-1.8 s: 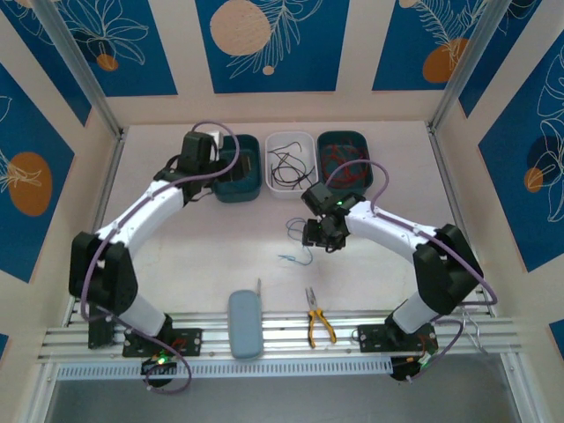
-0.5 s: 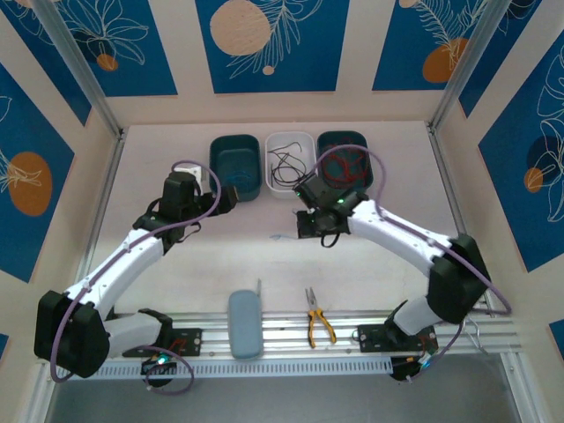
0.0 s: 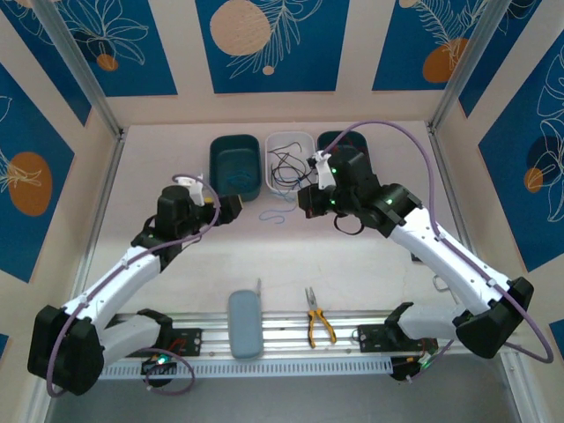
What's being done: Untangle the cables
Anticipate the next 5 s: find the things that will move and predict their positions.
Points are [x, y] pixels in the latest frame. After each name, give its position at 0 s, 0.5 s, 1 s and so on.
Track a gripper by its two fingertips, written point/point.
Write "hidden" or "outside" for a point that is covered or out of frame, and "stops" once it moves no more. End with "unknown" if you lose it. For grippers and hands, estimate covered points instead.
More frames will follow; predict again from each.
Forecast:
blue cable: [281, 202] [284, 191] [284, 185] [283, 186] [291, 181] [301, 168] [285, 154] [252, 141] [231, 137] [233, 152] [234, 163]
robot's left gripper: [213, 201]/[238, 199] [234, 200]/[250, 211] [253, 183]/[261, 197] [264, 174]/[268, 185] [260, 184]/[260, 184] [239, 185]/[241, 186] [222, 186]/[238, 196] [178, 197]/[211, 201] [158, 214]/[193, 211] stops
robot's right gripper: [301, 196]/[301, 196] [298, 182]/[298, 182] [290, 183]/[290, 183] [287, 184]/[287, 184] [305, 173]/[305, 173] [334, 165]/[334, 165] [299, 135]/[299, 135] [260, 107]/[260, 107] [246, 122]/[246, 122] [246, 136]/[246, 136] [246, 157]/[246, 157]

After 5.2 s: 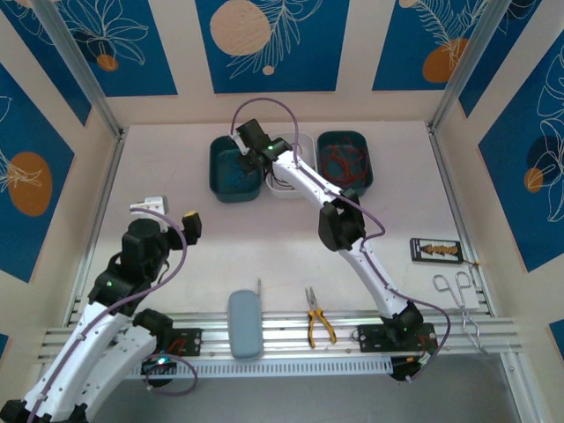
robot's left gripper: [157, 217]/[192, 214] [159, 218]/[194, 215] [161, 219]/[196, 216] [160, 227]/[194, 223] [156, 219]/[189, 218] [168, 209]/[199, 211] [165, 203]/[195, 205] [174, 200]/[202, 204] [170, 202]/[199, 204] stops
robot's right gripper: [249, 158]/[249, 158] [245, 164]/[259, 152] [264, 142]/[295, 128] [343, 189]/[377, 190] [370, 206]/[403, 212] [376, 202]/[408, 208] [377, 203]/[408, 209] [374, 206]/[405, 211] [370, 202]/[400, 207] [368, 192]/[397, 196] [360, 197]/[389, 197]

